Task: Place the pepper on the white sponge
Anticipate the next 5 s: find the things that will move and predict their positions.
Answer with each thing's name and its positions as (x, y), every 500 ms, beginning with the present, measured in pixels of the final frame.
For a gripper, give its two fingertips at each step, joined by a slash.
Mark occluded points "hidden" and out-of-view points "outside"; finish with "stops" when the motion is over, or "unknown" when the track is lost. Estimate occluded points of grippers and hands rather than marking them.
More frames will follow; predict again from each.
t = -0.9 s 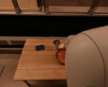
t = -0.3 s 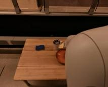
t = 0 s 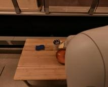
robot's right gripper: (60, 48)/(71, 48) (60, 48)/(71, 48) (60, 48)/(71, 48) (59, 49)/(69, 49) (59, 51)/(69, 51) (59, 57)/(69, 55) (59, 56)/(68, 55) (63, 57)/(65, 56) (63, 54)/(64, 54) (58, 50)/(58, 50) (54, 45)/(55, 45)

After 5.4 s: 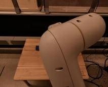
robot's right gripper: (53, 42)/(53, 42) (53, 42)/(53, 42) (46, 42)/(46, 41) (39, 43)/(40, 42) (37, 43)/(38, 43) (38, 46)/(38, 46) (38, 46)/(38, 46) (38, 46)/(38, 46) (38, 46)/(38, 46) (38, 46)/(38, 46) (36, 48)/(40, 44)

